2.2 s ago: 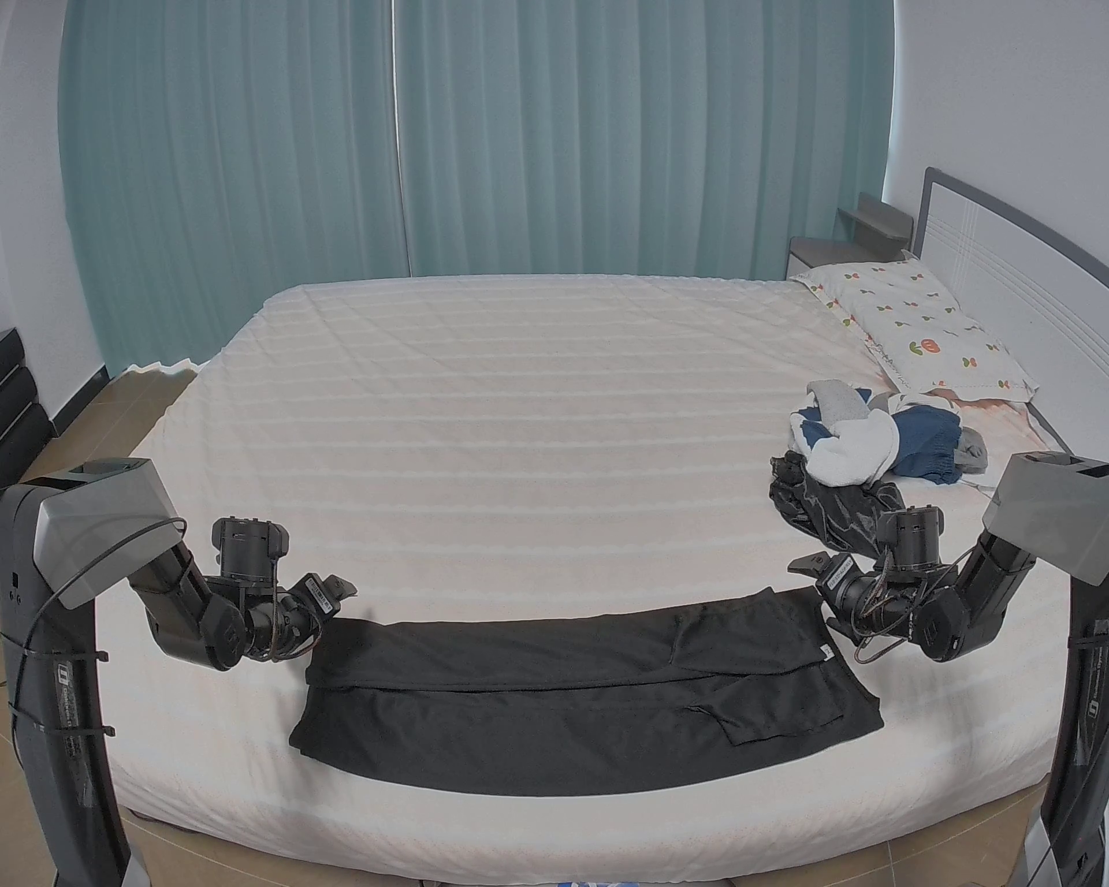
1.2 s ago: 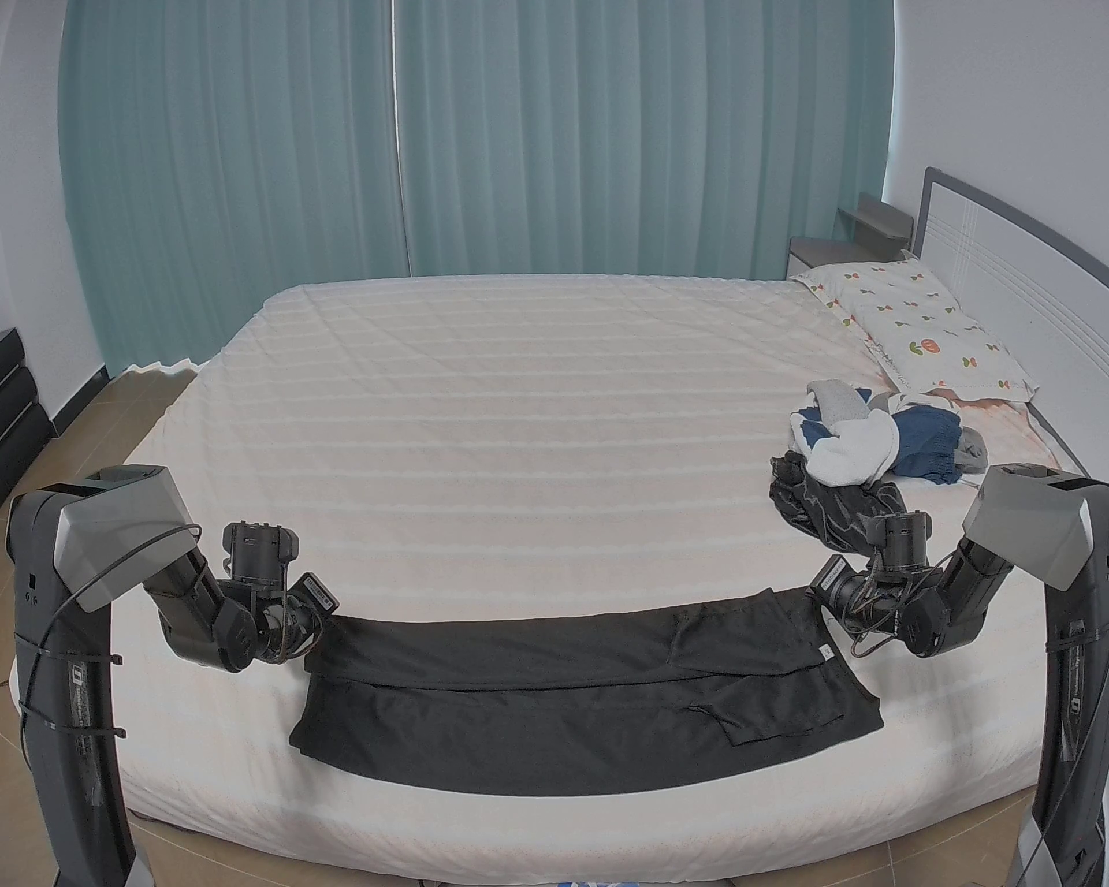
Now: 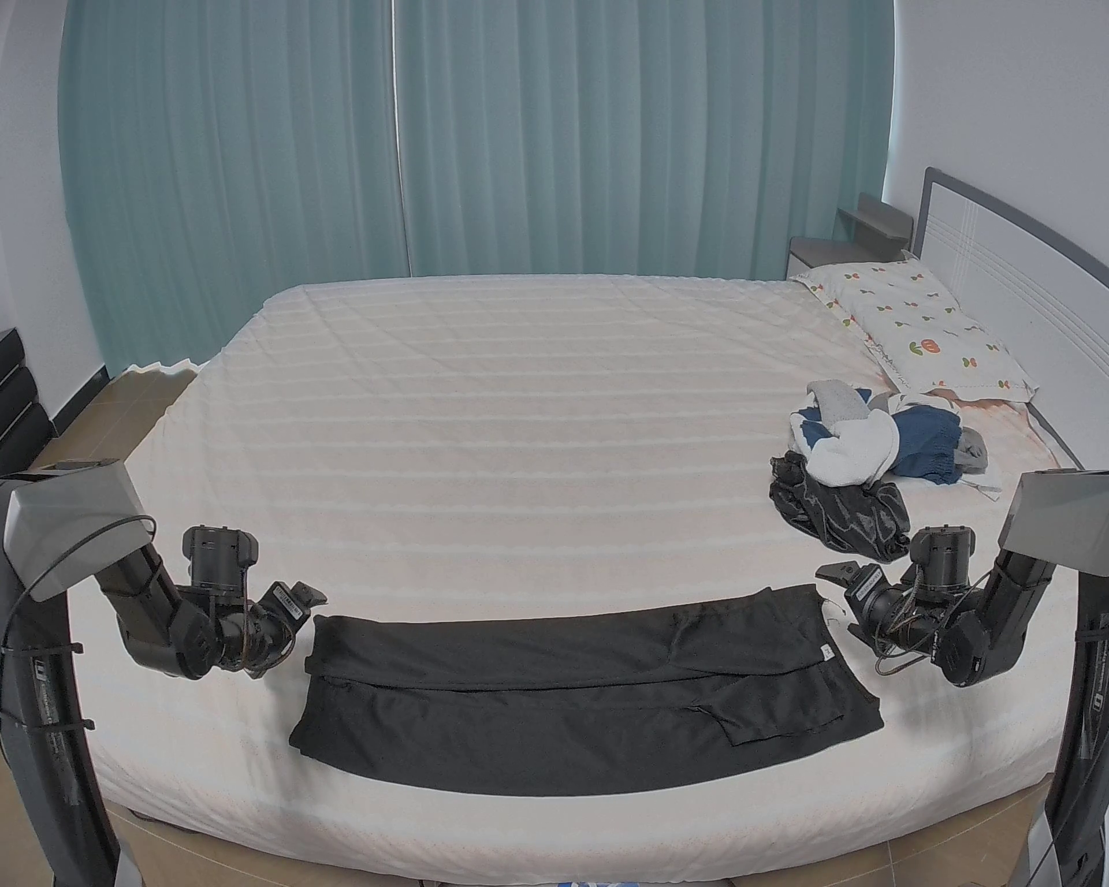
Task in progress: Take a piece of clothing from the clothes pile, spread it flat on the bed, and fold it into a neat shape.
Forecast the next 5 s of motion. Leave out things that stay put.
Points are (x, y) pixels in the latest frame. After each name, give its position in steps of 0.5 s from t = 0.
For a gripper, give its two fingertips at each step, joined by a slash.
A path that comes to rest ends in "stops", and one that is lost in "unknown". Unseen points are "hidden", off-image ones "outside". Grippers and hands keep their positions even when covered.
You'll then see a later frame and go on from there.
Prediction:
black trousers: (593, 695) (593, 691) (591, 679) (590, 665) stops
robot's left gripper: (282, 651)/(325, 599) (276, 701)/(325, 654) (283, 688)/(336, 649) (301, 706)/(330, 690) (292, 716)/(296, 715) (263, 718)/(321, 682) (282, 633)/(339, 593) (310, 631)/(372, 619) (314, 638)/(376, 627) (324, 637)/(385, 628) (351, 639)/(361, 638)
robot's right gripper: (825, 566)/(854, 620) (828, 575)/(853, 631) (824, 582)/(850, 636) (823, 584)/(850, 638) (823, 584)/(850, 638) (823, 584)/(849, 638) (820, 586)/(847, 638) stops

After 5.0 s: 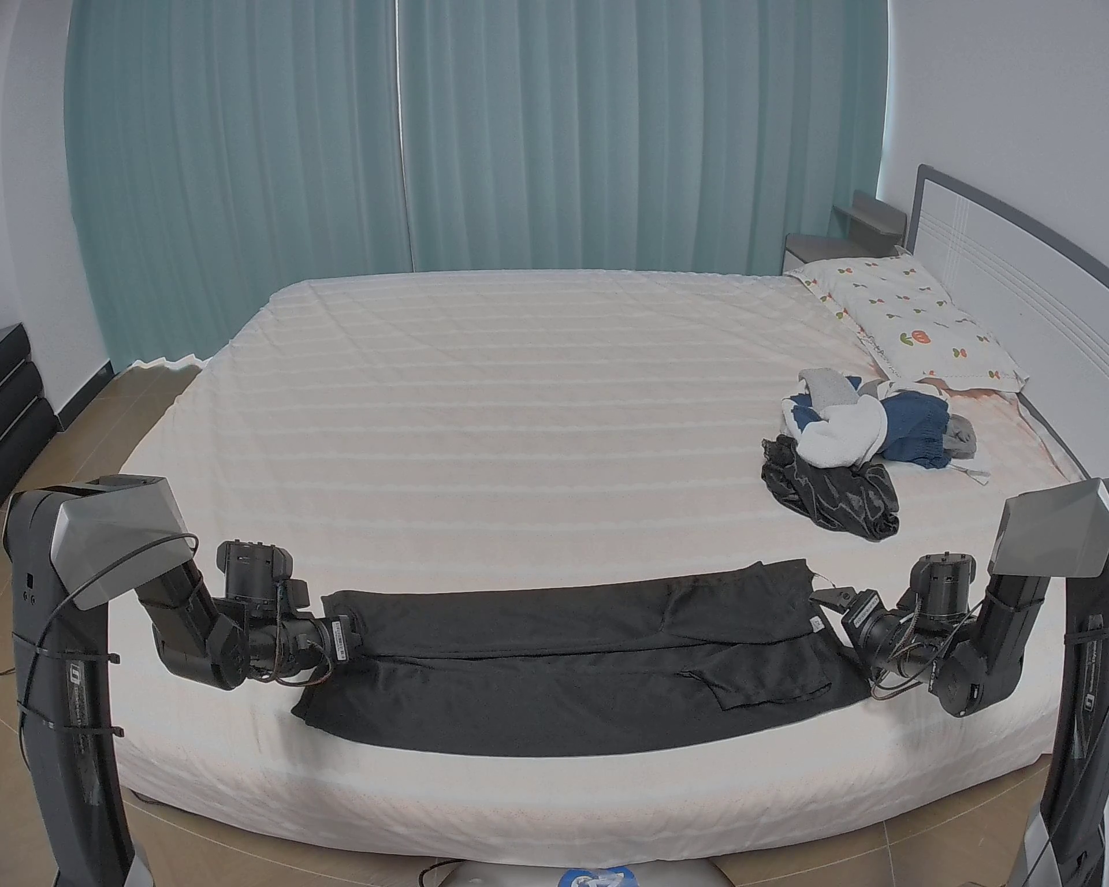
black trousers: (589, 662) (589, 662) (589, 661) (589, 654) (590, 640) (581, 631) (556, 632) (521, 632) (474, 634) (440, 636) (435, 638)
robot's left gripper: (351, 639)/(361, 638) (349, 636)/(354, 635) (348, 618)/(353, 617) (349, 614)/(354, 612) (356, 593)/(361, 591) (366, 585)/(370, 582) (375, 582)/(380, 580) (409, 577)/(415, 575) (469, 570)/(476, 568) (493, 562)/(499, 559) (471, 581)/(536, 534)

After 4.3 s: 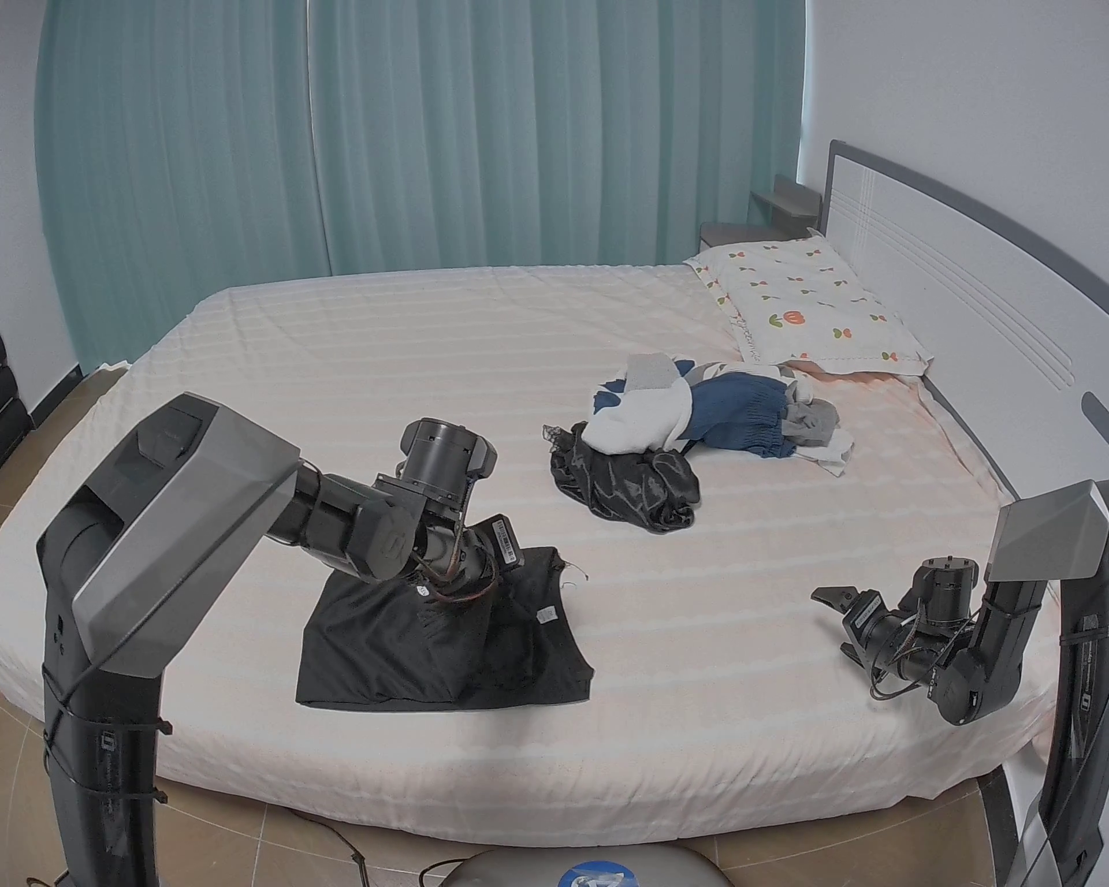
black trousers: (442, 636) (437, 637) (432, 638) (428, 639) (471, 641) (547, 644) (605, 646) (615, 648) stops
robot's left gripper: (492, 568)/(498, 565) (481, 584)/(534, 552) (426, 583)/(485, 529) (366, 607)/(411, 541) (338, 605)/(374, 536) (331, 614)/(367, 545) (330, 617)/(367, 549) stops
robot's right gripper: (818, 588)/(845, 639) (818, 591)/(845, 642) (817, 591)/(845, 642) (817, 593)/(845, 644) (811, 595)/(848, 637) (737, 615)/(797, 637) (681, 602)/(750, 616) (646, 612)/(721, 609) (677, 631)/(752, 621) (743, 662)/(816, 655) (768, 639)/(832, 645)

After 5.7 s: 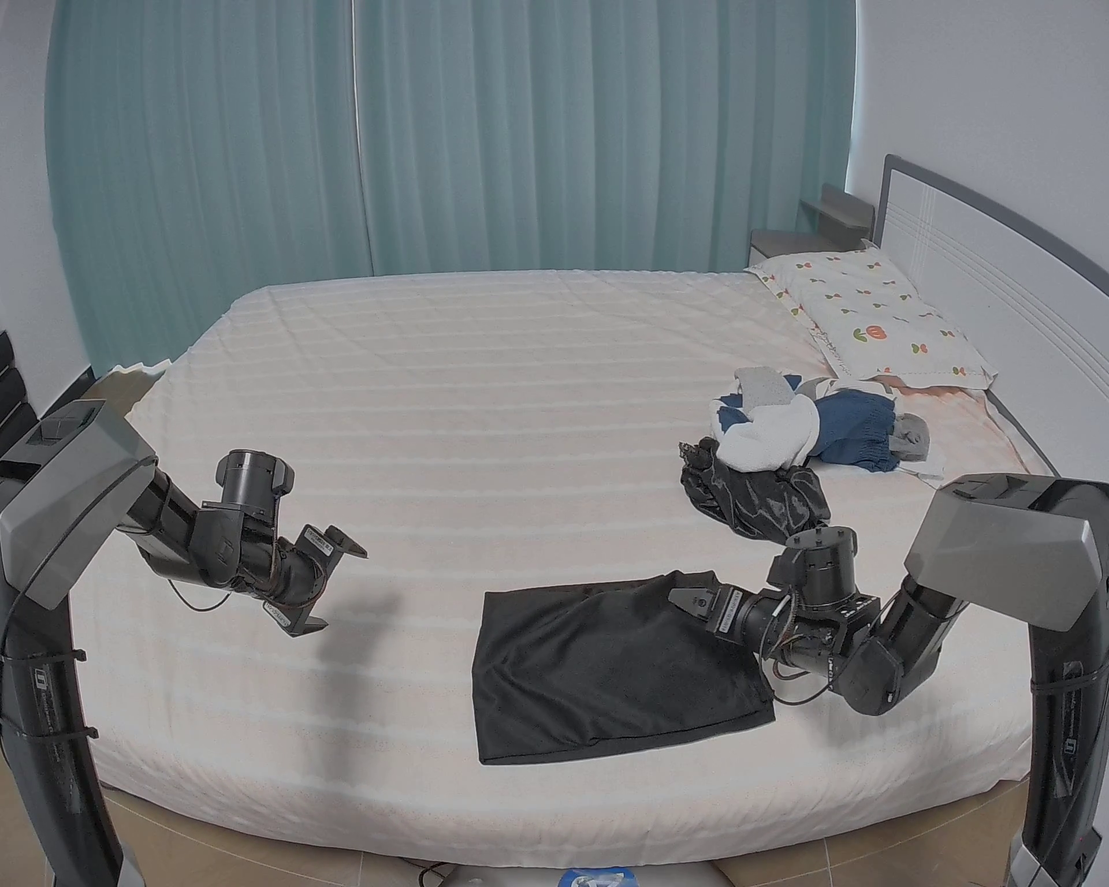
robot's right gripper: (676, 587)/(735, 611) (620, 604)/(684, 623) (666, 551)/(723, 576) (714, 547)/(769, 567) (697, 563)/(737, 570) (732, 554)/(735, 555) (719, 553)/(759, 565) (740, 615)/(792, 636) (725, 674)/(778, 682) (764, 688)/(767, 689) (769, 717)/(787, 718)

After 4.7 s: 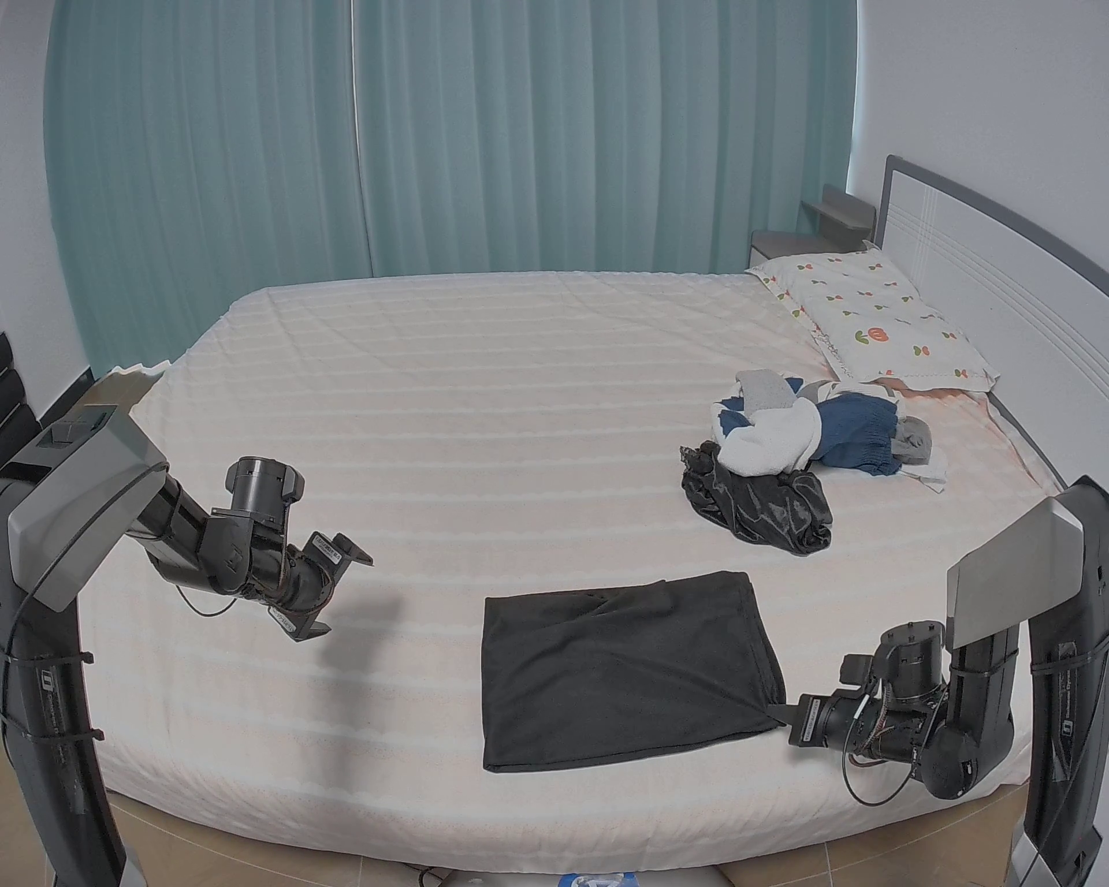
robot's right gripper: (772, 702)/(775, 703) (755, 704)/(808, 707) (735, 600)/(787, 616) (708, 554)/(755, 576) (733, 563)/(736, 564) (745, 563)/(747, 565) (715, 537)/(761, 570) (728, 562)/(732, 565) (745, 563)/(747, 565) (759, 563)/(761, 565) (753, 565)/(767, 576)

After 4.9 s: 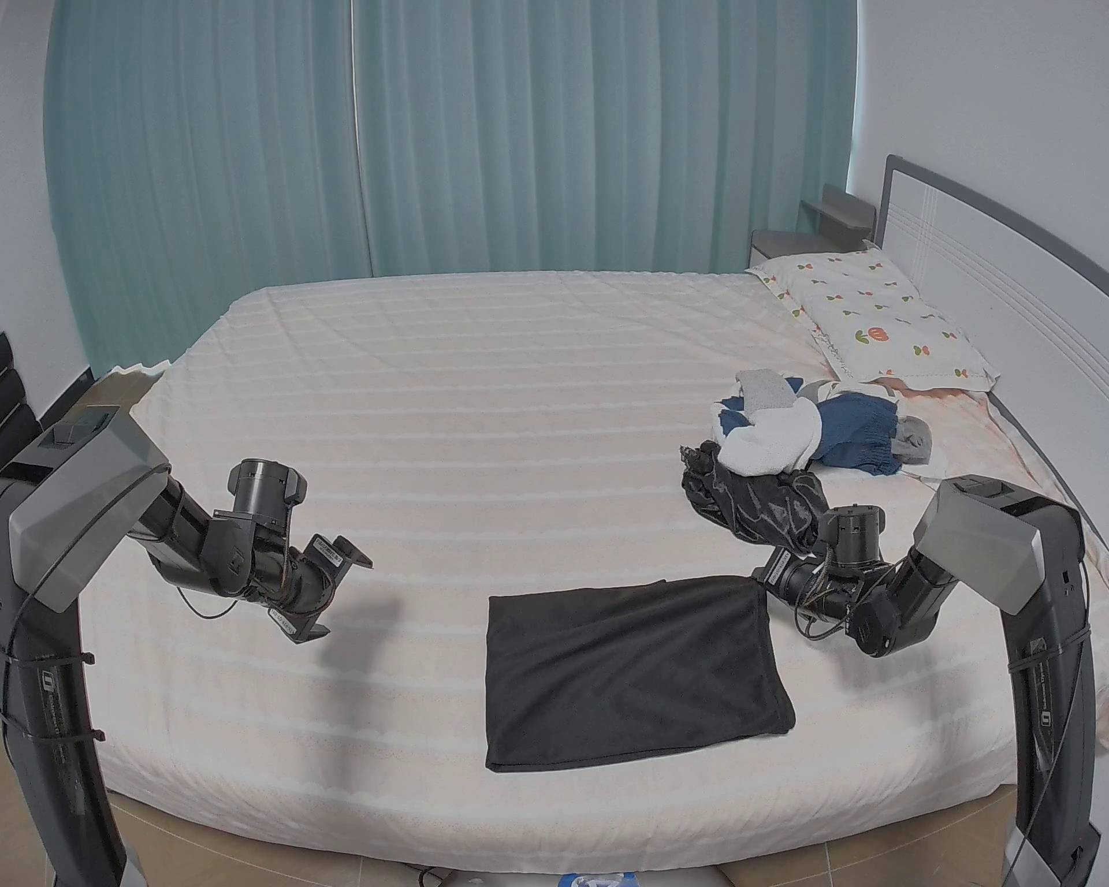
black trousers: (634, 672) (634, 672) (634, 673) (634, 674) (636, 674) (634, 652) (631, 637) (602, 636) (543, 639) (528, 643) (527, 646)
robot's left gripper: (330, 627)/(371, 565) (331, 627)/(372, 565) (331, 627)/(372, 564) (331, 627)/(372, 564) (331, 627)/(372, 565) (331, 630)/(372, 568) (352, 638)/(396, 574) (373, 632)/(419, 568) (373, 632)/(421, 570) (377, 630)/(439, 602) (389, 645)/(451, 620)
robot's right gripper: (757, 566)/(761, 569) (748, 599)/(792, 632) (743, 681)/(789, 700) (774, 721)/(777, 722) (763, 700)/(797, 711) (787, 624)/(814, 669) (797, 616)/(822, 663) stops

